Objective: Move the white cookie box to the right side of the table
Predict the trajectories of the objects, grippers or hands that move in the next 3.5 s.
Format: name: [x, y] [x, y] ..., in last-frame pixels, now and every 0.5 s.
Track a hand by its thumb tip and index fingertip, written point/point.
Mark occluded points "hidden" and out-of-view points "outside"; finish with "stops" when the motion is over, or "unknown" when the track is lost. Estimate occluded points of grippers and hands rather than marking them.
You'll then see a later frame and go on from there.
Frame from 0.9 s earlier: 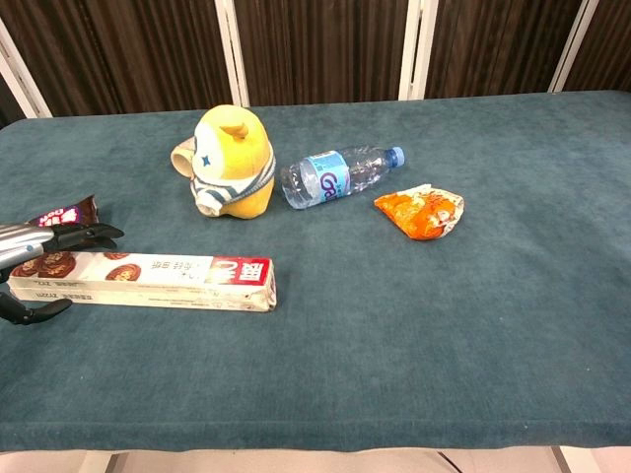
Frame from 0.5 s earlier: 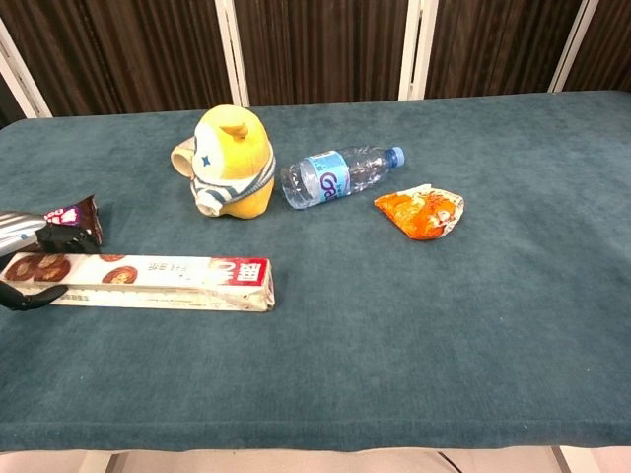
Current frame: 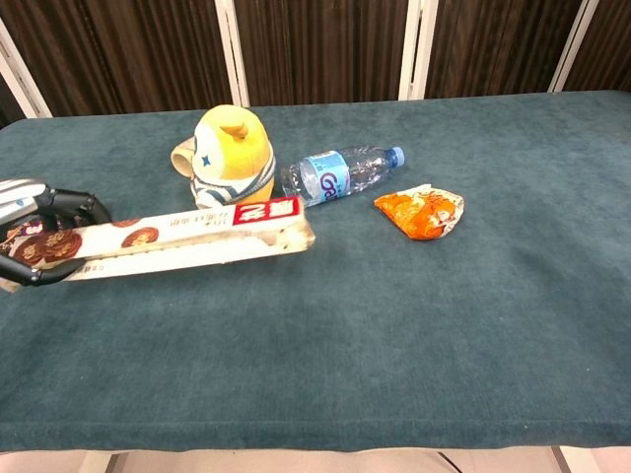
long white cookie box: [156, 243] [236, 222] [241, 202] [244, 213] [251, 209] [327, 199] [490, 212] [571, 258]
left robot hand: [85, 261]/[107, 228] [150, 233]/[170, 197] [156, 215]/[178, 176] [151, 222]/[175, 183] [144, 218]/[175, 160] [111, 218]/[150, 86] [13, 213]/[35, 91] [6, 248]/[37, 137]
right robot hand: outside [505, 177]/[455, 73] [344, 227]/[295, 146] [331, 226]/[308, 182] [343, 226]/[325, 180] [409, 212]/[391, 168] [555, 214]/[543, 165] [612, 207]/[629, 138]

